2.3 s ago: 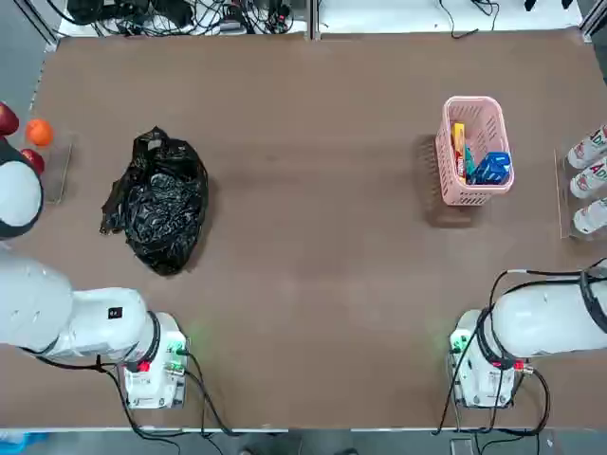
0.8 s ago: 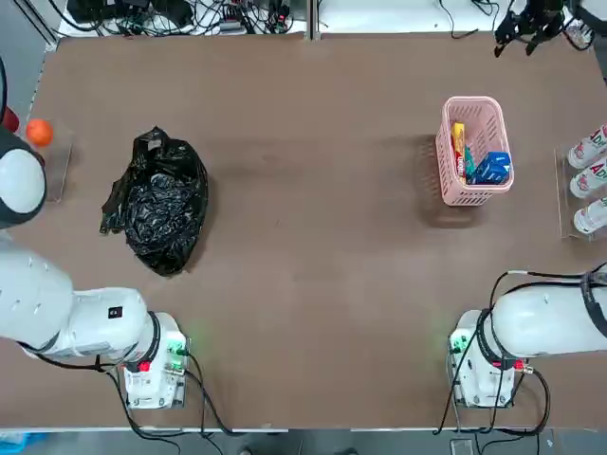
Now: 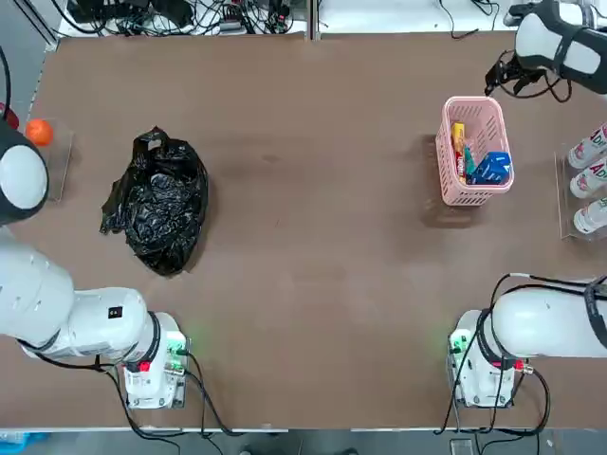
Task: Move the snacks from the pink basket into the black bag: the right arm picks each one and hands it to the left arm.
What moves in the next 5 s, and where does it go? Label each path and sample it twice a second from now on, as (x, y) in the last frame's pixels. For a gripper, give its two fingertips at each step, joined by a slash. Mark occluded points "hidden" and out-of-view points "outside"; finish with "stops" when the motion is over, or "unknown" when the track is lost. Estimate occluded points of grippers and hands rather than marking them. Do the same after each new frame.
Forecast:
right gripper: (487, 94)/(515, 93) (493, 118)/(521, 118) (497, 139)/(525, 140) (491, 147)/(519, 150) (480, 151)/(508, 153) (482, 153)/(508, 156) (486, 156)/(510, 160) (489, 157)/(512, 163) (488, 158)/(511, 164) (487, 159)/(508, 165) (485, 161)/(506, 167)

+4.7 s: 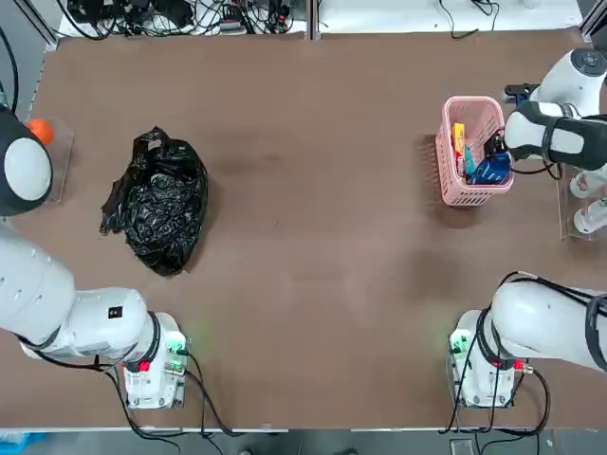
blue cookie box: (490, 170) (490, 170) (490, 170) (490, 170) (490, 170) (489, 171) (490, 171) (492, 168) (496, 151) (500, 125) (494, 104)
left gripper: (100, 34)/(126, 35) (100, 34)/(126, 35) (100, 34)/(126, 35) (100, 34)/(126, 35) (100, 34)/(126, 35) (100, 34)/(126, 35) (100, 34)/(126, 35) (100, 34)/(126, 35) (106, 35)/(133, 32) (117, 35)/(143, 27) (128, 37)/(154, 24)
right gripper: (486, 160)/(507, 166) (484, 162)/(506, 167) (483, 164)/(505, 169) (484, 164)/(503, 170) (487, 163)/(501, 169) (487, 163)/(500, 169) (488, 161)/(500, 166) (492, 155)/(504, 159) (498, 134)/(510, 137) (504, 104)/(517, 106) (500, 78)/(514, 80)

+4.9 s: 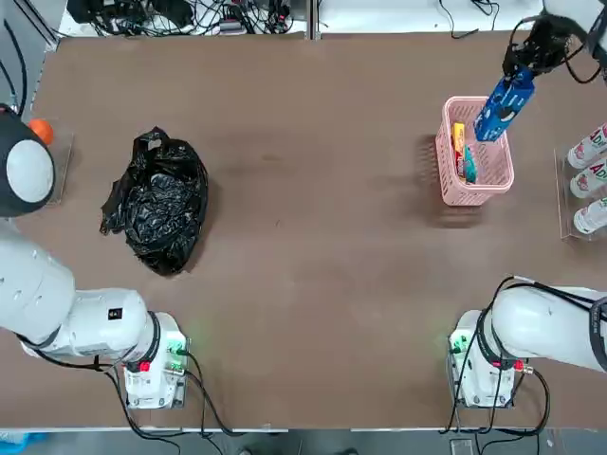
blue cookie box: (504, 105) (458, 99) (414, 87) (376, 76) (342, 69) (315, 59) (296, 51) (288, 49) (278, 47) stops
left gripper: (126, 36)/(152, 24) (134, 39)/(161, 24) (141, 41)/(169, 25) (146, 42)/(175, 24) (156, 43)/(184, 23) (172, 45)/(198, 22) (193, 44)/(215, 19) (223, 43)/(243, 17) (246, 47)/(264, 20) (252, 51)/(269, 24) (256, 55)/(268, 30)
right gripper: (508, 81)/(522, 82) (468, 70)/(481, 75) (429, 56)/(441, 66) (392, 46)/(404, 60) (358, 40)/(370, 56) (332, 29)/(346, 47) (314, 21)/(328, 41) (307, 19)/(321, 39) (296, 16)/(311, 37) stops

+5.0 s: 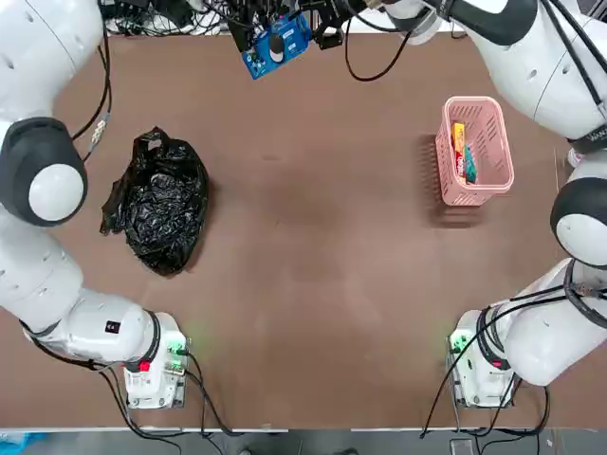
blue cookie box: (276, 46) (275, 49) (250, 61) (225, 72) (200, 83) (174, 135) (159, 169) (159, 174) (167, 181) stops
left gripper: (256, 55)/(268, 30) (263, 63)/(269, 42) (238, 73)/(246, 57) (213, 83)/(223, 71) (188, 93)/(200, 86) (161, 140)/(175, 137) (148, 174)/(161, 173) (141, 173)/(162, 172) (133, 150)/(162, 141) (127, 114)/(154, 99) (106, 74)/(140, 63)
right gripper: (294, 16)/(309, 37) (290, 16)/(308, 41) (299, 16)/(319, 44) (309, 17)/(330, 48) (318, 17)/(340, 51) (361, 40)/(390, 53) (399, 74)/(431, 76) (435, 85)/(465, 86) (449, 102)/(477, 102) (458, 116)/(486, 116) (459, 124)/(486, 126)

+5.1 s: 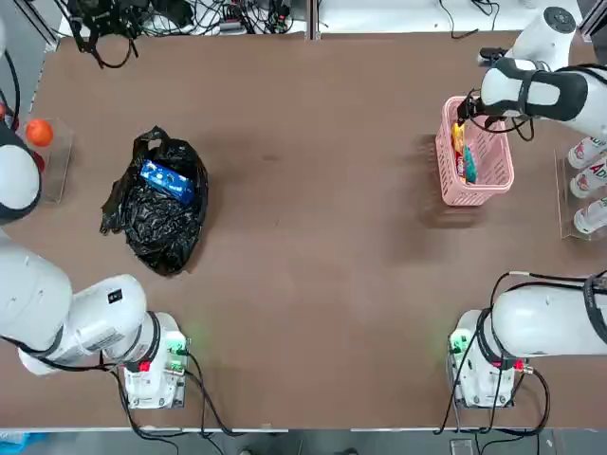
left gripper: (101, 66)/(137, 56) (99, 33)/(135, 32) (98, 32)/(128, 33) stops
right gripper: (459, 125)/(486, 128) (459, 127)/(485, 132) (457, 135)/(482, 139) (456, 139)/(479, 144) (456, 144)/(478, 149) (456, 149)/(476, 155) (455, 151)/(475, 157) (454, 154)/(474, 160) stops

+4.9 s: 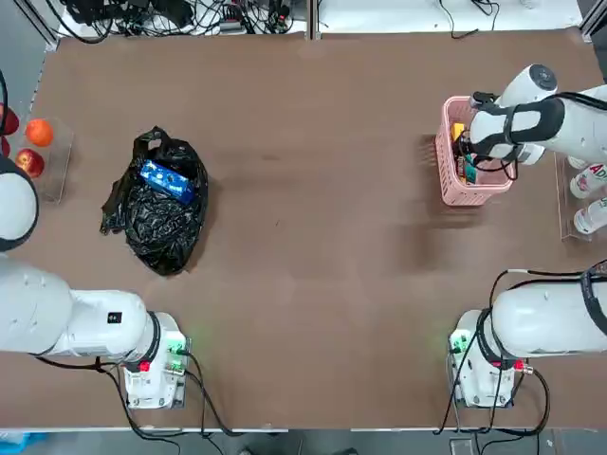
yellow and red snack box: (459, 154) (459, 154) (460, 154) (460, 155) (461, 155) (461, 155) (460, 154) (461, 150) (464, 147) (468, 147) (472, 148)
right gripper: (453, 156)/(472, 162) (454, 158)/(471, 163) (455, 158)/(470, 162) (457, 158)/(468, 162) (457, 158)/(466, 161) (456, 157)/(466, 160) (455, 156)/(465, 159) (457, 150)/(468, 153) (463, 144)/(472, 146) (468, 142)/(477, 144) (475, 144)/(484, 145)

